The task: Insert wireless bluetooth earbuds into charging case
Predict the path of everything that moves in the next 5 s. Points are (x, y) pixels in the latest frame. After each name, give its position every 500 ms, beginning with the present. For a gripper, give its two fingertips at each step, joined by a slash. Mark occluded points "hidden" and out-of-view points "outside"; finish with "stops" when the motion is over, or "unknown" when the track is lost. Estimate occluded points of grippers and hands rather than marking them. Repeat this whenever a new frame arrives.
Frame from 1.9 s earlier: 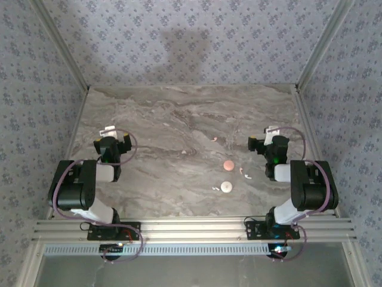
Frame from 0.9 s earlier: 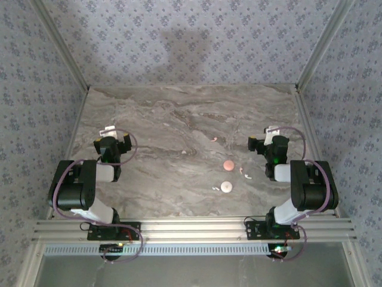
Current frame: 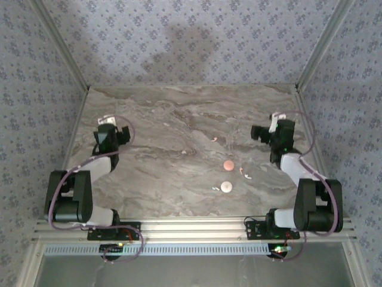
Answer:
pink round charging case: (229, 165) (229, 165) (229, 165) (229, 165) (228, 164) (215, 143) (199, 128) (191, 130) (190, 135) (189, 143) (190, 156)
robot's left gripper: (103, 131)/(122, 127) (134, 133)/(150, 132) (137, 140)/(154, 139) (138, 138)/(154, 136) (140, 139)/(155, 137) (161, 122)/(171, 125) (181, 130)/(188, 139) (186, 128)/(194, 137) (191, 130)/(194, 134) (190, 143)/(191, 147) (190, 157)/(190, 162)
robot's right gripper: (256, 127)/(276, 129) (230, 159)/(248, 160) (222, 162)/(237, 164) (221, 164)/(236, 165) (224, 165)/(234, 166) (213, 138)/(220, 143) (196, 123)/(201, 128) (189, 129)/(194, 134) (189, 130)/(193, 135) (205, 144)/(215, 134) (203, 162)/(202, 147)

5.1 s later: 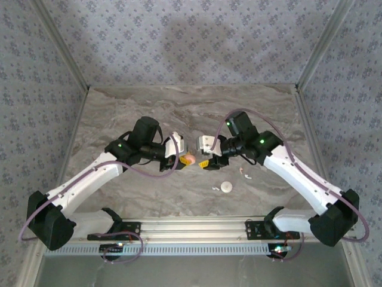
robot's left gripper: (190, 158)/(190, 163) (190, 158)/(190, 163) (191, 159)/(191, 163) (192, 157)/(192, 162) (193, 156)/(193, 161) (191, 152)/(192, 162) (191, 153)/(191, 158) (187, 155)/(187, 160) (185, 156)/(186, 161) (185, 157)/(185, 161) (185, 148)/(187, 158)
robot's right gripper: (200, 164)/(198, 150) (194, 165)/(192, 155) (193, 163)/(192, 158) (195, 167)/(194, 157) (193, 164)/(193, 157) (196, 159)/(196, 155) (197, 159)/(196, 156) (200, 159)/(201, 147) (190, 162)/(190, 151) (191, 162)/(190, 154) (199, 155)/(199, 150)

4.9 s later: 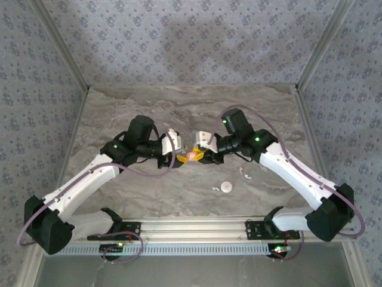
pink round charging case: (192, 155) (193, 151) (194, 147) (194, 147) (193, 147) (193, 147) (193, 146) (194, 146) (195, 147) (192, 147) (184, 144)
robot's left gripper: (186, 149)/(187, 159) (190, 143)/(191, 153) (191, 144)/(192, 154) (191, 145)/(192, 153) (191, 144)/(192, 153) (192, 146)/(193, 153) (193, 148)/(193, 153) (194, 149)/(194, 154) (194, 148)/(195, 153) (193, 151)/(194, 154) (182, 146)/(184, 148)
robot's right gripper: (194, 158)/(194, 153) (199, 150)/(199, 145) (198, 148)/(198, 143) (197, 151)/(196, 145) (196, 151)/(195, 146) (196, 151)/(195, 146) (196, 152)/(195, 142) (197, 142)/(198, 132) (198, 140)/(200, 129) (206, 124)/(213, 120) (219, 134)/(226, 138)

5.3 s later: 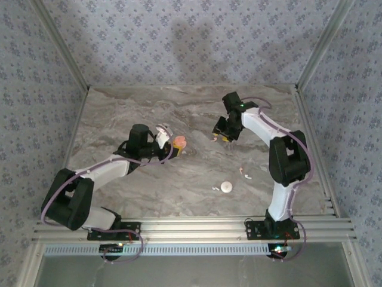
pink round charging case: (180, 142) (177, 136) (175, 131) (173, 131) (173, 131) (177, 131) (186, 132) (195, 132) (204, 131) (202, 129) (202, 126)
robot's left gripper: (179, 145)/(181, 147) (176, 137)/(178, 140) (174, 134)/(176, 136) (172, 134)/(174, 136) (172, 134)/(174, 136) (171, 135)/(173, 137) (177, 135)/(178, 137) (196, 138)/(197, 140) (202, 134)/(203, 137) (202, 131)/(203, 134) (202, 128)/(203, 131)
robot's right gripper: (216, 134)/(223, 138) (214, 139)/(220, 142) (213, 137)/(218, 140) (211, 134)/(215, 137) (211, 135)/(215, 137) (212, 137)/(215, 138) (215, 131)/(218, 132) (218, 120)/(221, 119) (213, 128)/(216, 127) (205, 127)/(209, 126) (201, 127)/(204, 126)

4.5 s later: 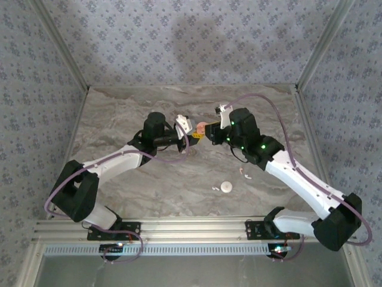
robot's right gripper: (205, 127)/(208, 126) (201, 127)/(204, 126) (200, 124)/(203, 123) (201, 125)/(204, 124) (200, 126)/(204, 124) (201, 127)/(205, 125) (200, 129)/(204, 127) (199, 130)/(206, 126) (199, 129)/(209, 123) (204, 122)/(212, 118) (203, 123)/(210, 120)

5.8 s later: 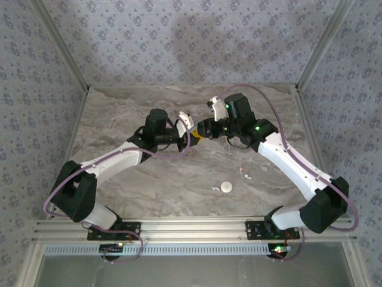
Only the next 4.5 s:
robot's right gripper: (196, 128)/(200, 127) (196, 129)/(199, 128) (197, 129)/(200, 129) (203, 129)/(205, 128) (204, 128)/(207, 128) (203, 127)/(209, 126) (205, 124)/(209, 124) (203, 128)/(206, 127) (202, 128)/(205, 128) (200, 127)/(203, 127)

